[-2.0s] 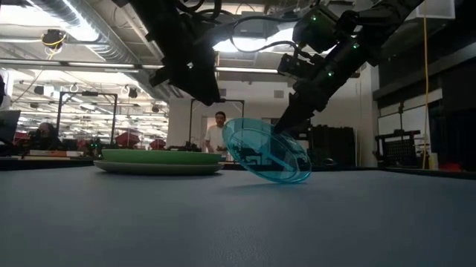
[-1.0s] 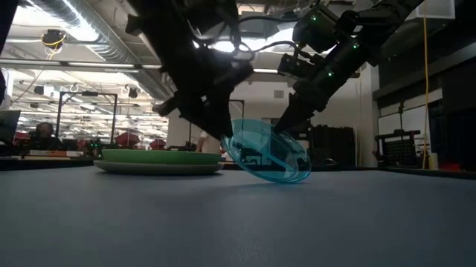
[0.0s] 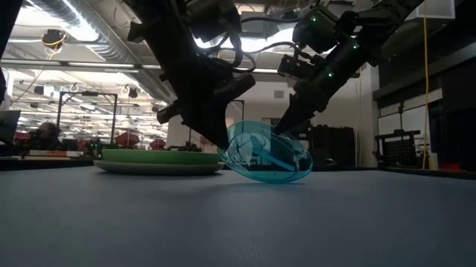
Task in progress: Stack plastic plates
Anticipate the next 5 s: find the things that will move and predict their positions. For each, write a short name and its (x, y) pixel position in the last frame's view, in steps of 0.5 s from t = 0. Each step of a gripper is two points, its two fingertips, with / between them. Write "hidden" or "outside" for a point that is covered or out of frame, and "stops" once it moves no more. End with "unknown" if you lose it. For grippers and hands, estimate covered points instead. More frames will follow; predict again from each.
translucent blue plastic plate: (266, 152) (268, 151) (269, 144) (261, 122) (235, 99) (202, 106) (185, 115) (179, 129) (173, 143) (169, 150) (168, 152)
robot's left gripper: (226, 146)/(226, 146) (226, 146)/(227, 146) (227, 145)/(227, 145) (225, 113)/(225, 113) (197, 95)/(197, 94) (172, 102)/(172, 102) (157, 110)/(157, 109) (137, 146)/(137, 146) (142, 150)/(142, 149) (142, 151)/(143, 151) (138, 154)/(145, 150)
robot's right gripper: (275, 132)/(275, 132) (275, 131)/(275, 131) (278, 118)/(278, 119) (299, 73)/(300, 75) (334, 38)/(333, 41) (360, 60)/(359, 63) (371, 64)/(369, 67) stops

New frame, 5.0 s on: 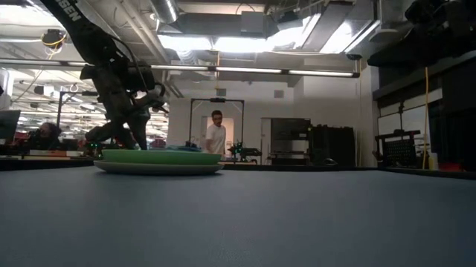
robot's left gripper: (138, 154)/(145, 150) (147, 135)/(153, 130) (126, 129)/(133, 125) (130, 99)/(133, 93) (152, 62)/(152, 56) (135, 69)/(133, 63) (120, 44)/(116, 37) (118, 42)/(114, 36) (124, 47)/(120, 40) (123, 54)/(118, 47) (119, 60)/(113, 53)

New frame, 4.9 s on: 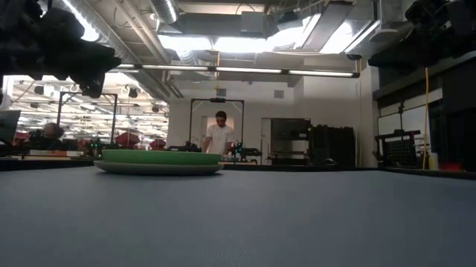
robot's right gripper: (374, 62)/(372, 64) (374, 61)/(372, 64) (374, 55)/(371, 58) (381, 58)/(377, 62) (380, 65)/(377, 68) (374, 72)/(371, 75) (373, 78)/(371, 81) stops

